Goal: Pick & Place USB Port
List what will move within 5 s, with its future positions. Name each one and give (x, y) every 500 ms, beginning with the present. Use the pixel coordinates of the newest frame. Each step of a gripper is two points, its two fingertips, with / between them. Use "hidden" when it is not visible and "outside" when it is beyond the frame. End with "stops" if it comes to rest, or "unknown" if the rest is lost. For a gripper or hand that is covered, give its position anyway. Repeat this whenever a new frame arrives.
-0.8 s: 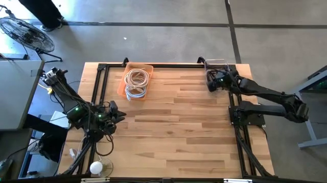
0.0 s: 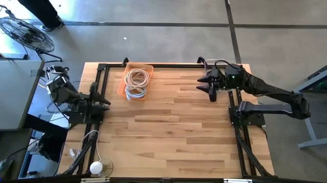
robot's left gripper: (111, 104)/(110, 108) (107, 107)/(106, 112) (112, 118)/(111, 123) (118, 125)/(116, 129) (121, 124)/(119, 129) (122, 123)/(120, 127) (122, 123)/(120, 127) (122, 122)/(121, 127) (124, 116)/(123, 120) (124, 116)/(123, 120) (127, 115)/(126, 119)
robot's right gripper: (196, 87)/(197, 81) (204, 94)/(203, 87) (206, 106)/(204, 98) (205, 113)/(203, 106) (203, 112)/(201, 105) (203, 116)/(201, 109) (204, 116)/(202, 109) (210, 115)/(207, 108) (208, 111)/(206, 104) (207, 109)/(206, 102) (207, 108)/(206, 101)

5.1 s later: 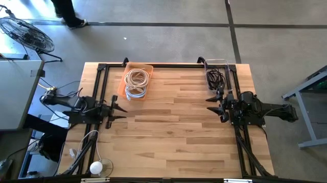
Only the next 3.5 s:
robot's left gripper: (128, 113)/(127, 118) (128, 111)/(127, 115) (129, 107)/(128, 112) stops
robot's right gripper: (207, 108)/(206, 101) (206, 107)/(206, 100) (205, 102)/(206, 96) (206, 100)/(206, 99) stops

